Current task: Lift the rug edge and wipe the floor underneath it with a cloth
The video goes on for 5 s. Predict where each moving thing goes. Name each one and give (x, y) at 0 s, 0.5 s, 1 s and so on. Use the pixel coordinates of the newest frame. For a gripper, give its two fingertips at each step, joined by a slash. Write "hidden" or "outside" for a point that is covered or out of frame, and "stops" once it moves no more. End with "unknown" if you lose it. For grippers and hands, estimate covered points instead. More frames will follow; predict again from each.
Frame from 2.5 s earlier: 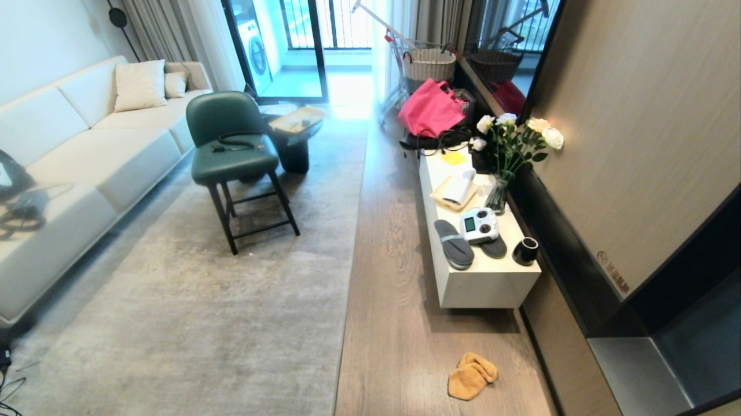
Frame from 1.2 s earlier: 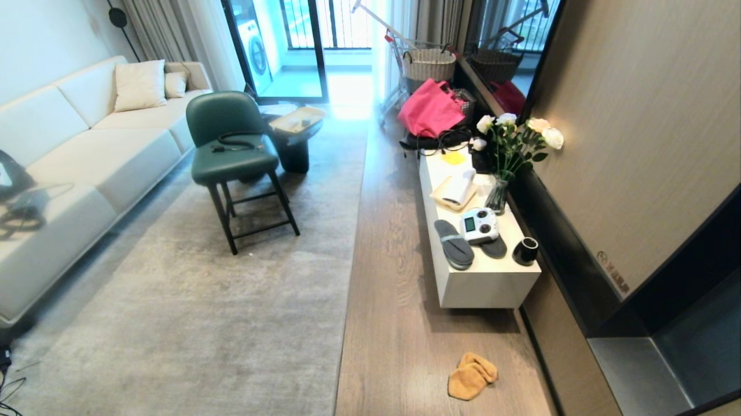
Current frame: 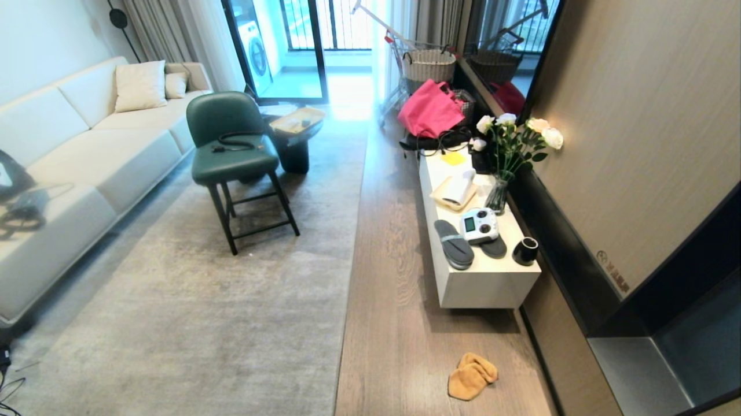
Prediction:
orange cloth: (471, 377) (472, 375) (474, 373) (476, 370) (478, 365) (480, 360) (486, 352) (491, 344) (497, 334) stops

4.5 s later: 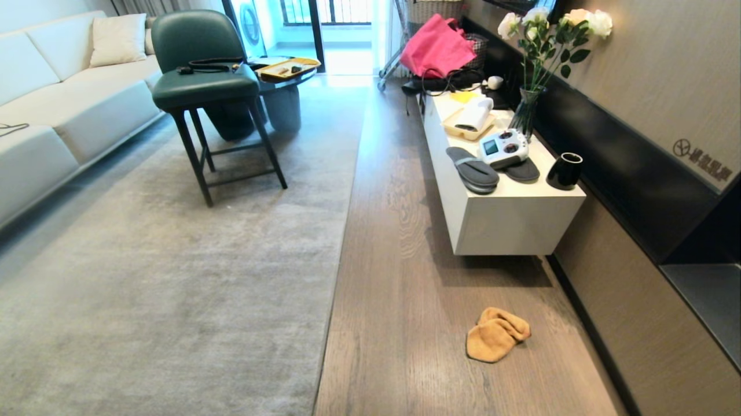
orange cloth: (497, 334) (498, 332) (498, 332) (498, 332) (498, 332) (498, 330) (499, 323) (500, 312) (503, 295) (508, 279) (513, 263)

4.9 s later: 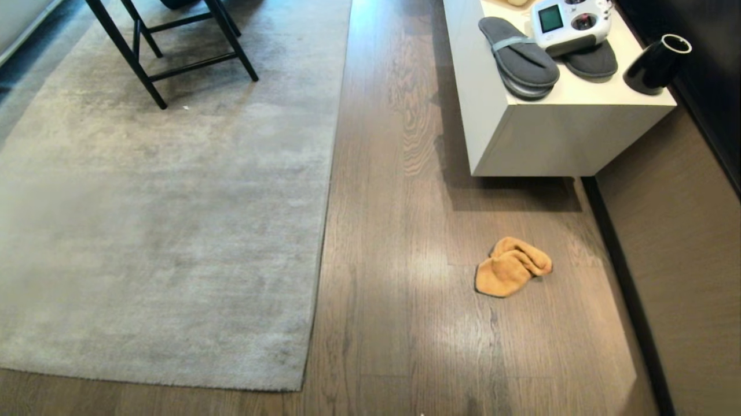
orange cloth: (512, 267) (518, 251) (526, 235) (538, 219) (551, 202) (572, 184) (593, 167) (611, 153) (617, 149) stops

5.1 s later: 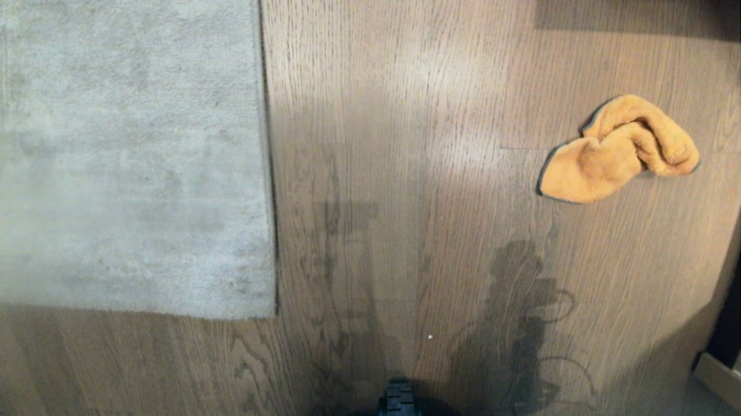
robot's right gripper: outside outside outside outside outside outside outside outside outside (671, 286)/(726, 257) (623, 223)/(689, 205)

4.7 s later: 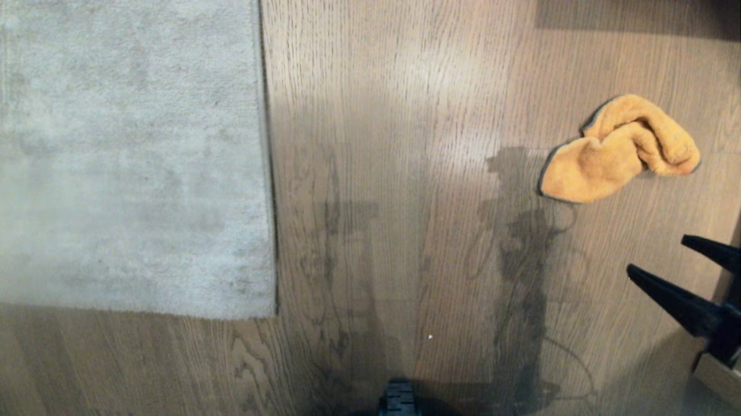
orange cloth: (617, 149) (617, 149) (617, 149) (617, 149) (617, 149) (616, 147) (614, 145) (615, 144) (620, 143) (627, 143) (651, 142)
robot's right gripper: (635, 261)/(695, 234) (621, 194)/(689, 179) (639, 160)/(712, 150) (626, 155)/(695, 147) (619, 152)/(684, 145) (612, 147)/(675, 142) (610, 149)/(669, 144) (627, 149)/(650, 147) (636, 150)/(646, 149) (653, 144)/(664, 143) (679, 144)/(691, 143)

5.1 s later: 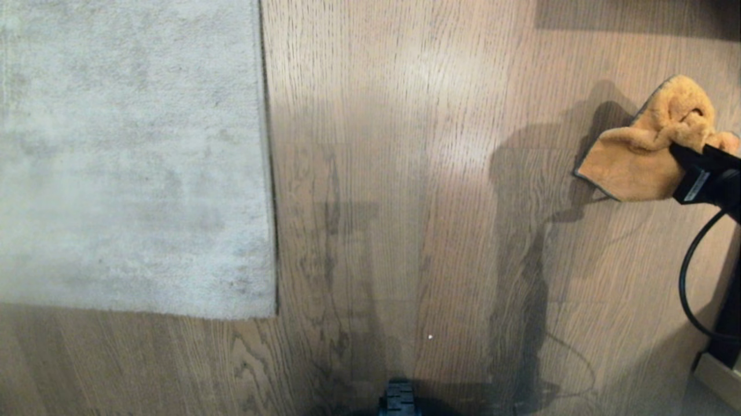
orange cloth: (658, 142) (682, 174) (690, 247) (697, 319) (702, 377) (703, 400) (703, 405) stops
robot's right gripper: (688, 144)/(700, 144) (724, 160)/(737, 159) outside outside outside outside outside stops

